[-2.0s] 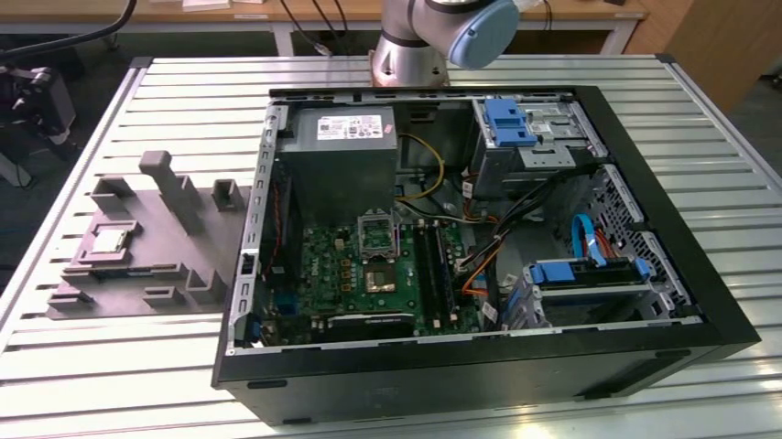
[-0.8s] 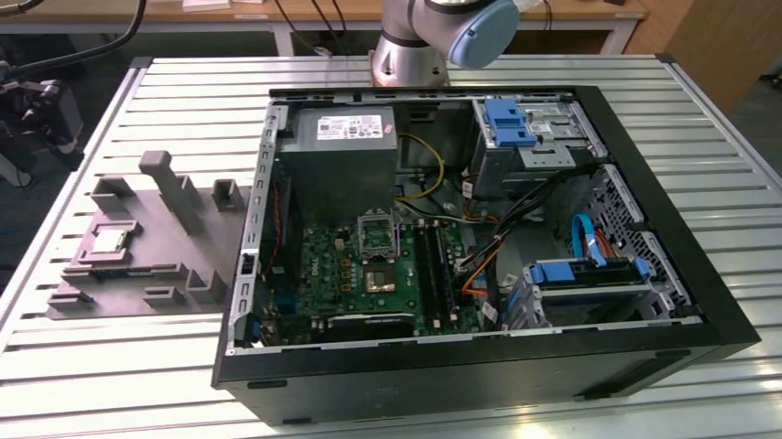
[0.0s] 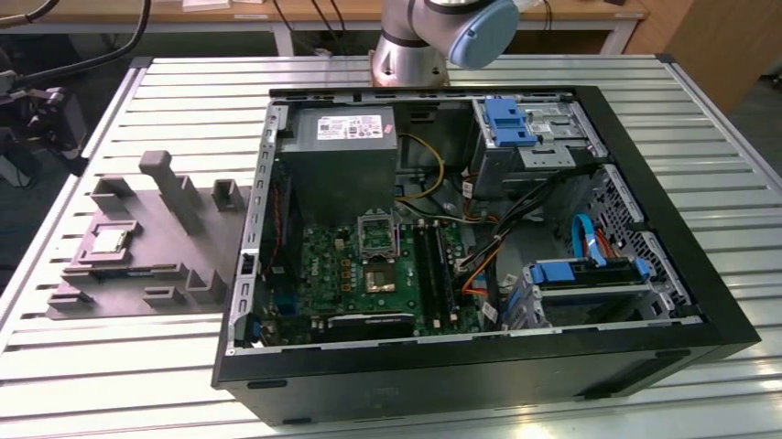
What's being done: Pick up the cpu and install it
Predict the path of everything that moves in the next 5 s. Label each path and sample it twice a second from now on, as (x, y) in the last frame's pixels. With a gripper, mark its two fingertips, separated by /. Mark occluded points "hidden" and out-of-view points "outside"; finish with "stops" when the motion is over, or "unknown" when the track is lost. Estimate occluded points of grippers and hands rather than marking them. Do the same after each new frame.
gripper: (84, 183)/(43, 185) (85, 186)/(45, 189) (86, 191)/(46, 193) (89, 196)/(49, 199) (92, 202)/(53, 204) (96, 206)/(57, 209) (97, 208)/(58, 210) (97, 208)/(58, 210) (97, 208)/(58, 210) (99, 211)/(61, 213) (103, 216)/(65, 219)

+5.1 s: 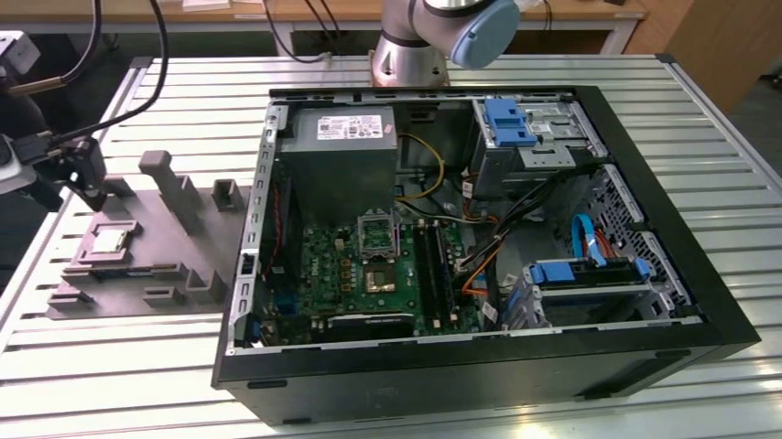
gripper: (104, 218)/(66, 220) (106, 222)/(69, 224) (106, 222)/(69, 224) (107, 222)/(69, 224) (108, 224)/(71, 226) (111, 228)/(74, 230) (115, 233)/(78, 235) (119, 237)/(83, 239) (123, 241)/(87, 243) stops

